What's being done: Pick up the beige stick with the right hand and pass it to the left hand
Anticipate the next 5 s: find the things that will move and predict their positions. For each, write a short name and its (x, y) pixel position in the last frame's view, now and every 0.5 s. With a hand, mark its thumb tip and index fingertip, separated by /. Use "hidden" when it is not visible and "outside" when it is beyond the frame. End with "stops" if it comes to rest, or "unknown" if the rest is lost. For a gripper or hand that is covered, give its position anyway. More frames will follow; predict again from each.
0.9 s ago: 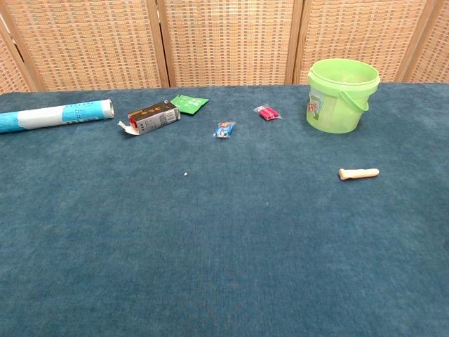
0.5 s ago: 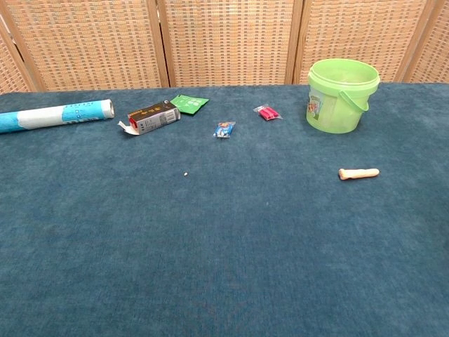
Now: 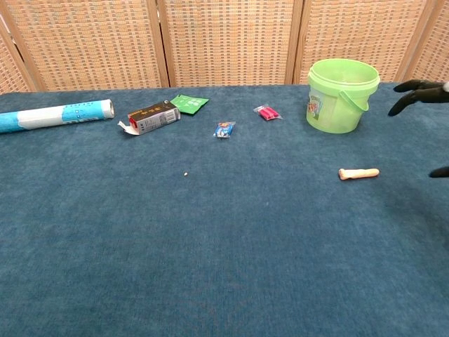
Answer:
beige putty stick: (358, 173) (358, 173) (358, 173) (358, 173) (360, 173) (355, 171) (320, 155) (253, 130) (199, 122) (188, 136) (187, 139)
left robot hand: outside outside outside outside outside outside outside outside (90, 134)/(127, 63) (140, 144)/(168, 98) (168, 155)/(188, 119)
right robot hand: (431, 175)/(390, 114) (380, 170)/(366, 150) (367, 175)/(356, 161) (364, 179)/(356, 167) (370, 177)/(364, 169) (367, 173)/(363, 166) (332, 160)/(328, 152) (265, 138)/(264, 130) (212, 131)/(213, 124) (202, 145)/(204, 138) (201, 149)/(203, 141)

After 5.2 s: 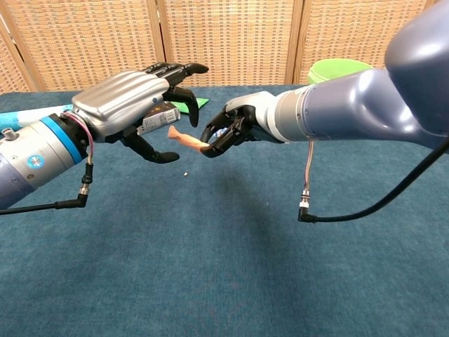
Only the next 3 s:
beige putty stick: (187, 140) (191, 139) (195, 139) (196, 140) (198, 137) (201, 131) (196, 115)
left robot hand: (177, 157)/(195, 125) (188, 153)/(199, 133) (195, 147)/(202, 136) (197, 146)/(201, 138) (195, 141)/(198, 134) (190, 132)/(193, 126) (162, 106)/(166, 100)
right robot hand: (201, 150)/(203, 142) (205, 150)/(207, 143) (208, 151)/(209, 143) (211, 150)/(212, 143) (216, 147)/(217, 140) (227, 143)/(227, 136) (249, 137)/(248, 130)

